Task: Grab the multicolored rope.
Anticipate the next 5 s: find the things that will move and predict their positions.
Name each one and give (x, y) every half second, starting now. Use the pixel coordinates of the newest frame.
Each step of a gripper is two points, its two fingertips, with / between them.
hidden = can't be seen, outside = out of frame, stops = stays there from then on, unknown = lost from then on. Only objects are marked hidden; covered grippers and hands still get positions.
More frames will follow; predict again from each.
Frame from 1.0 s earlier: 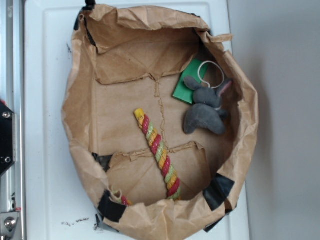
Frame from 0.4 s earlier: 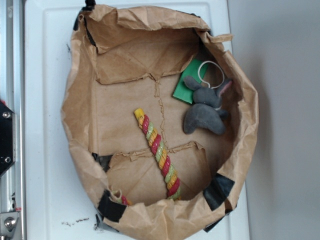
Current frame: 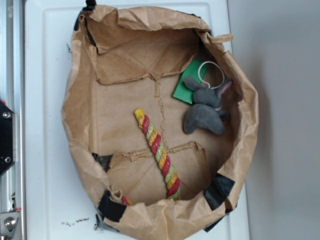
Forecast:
multicolored twisted rope: (162, 160) (162, 160) (162, 160) (162, 160) (162, 160) (162, 160) (162, 160) (162, 161) (162, 163) (161, 163) (162, 152)
robot gripper: outside outside (90, 200)/(107, 167) (159, 163)/(187, 142) (167, 143)/(198, 127) (171, 140)/(200, 125) (173, 135)/(197, 120) (152, 144)/(174, 130) (149, 164)/(171, 154) (154, 158)/(166, 151) (160, 134)/(172, 128)

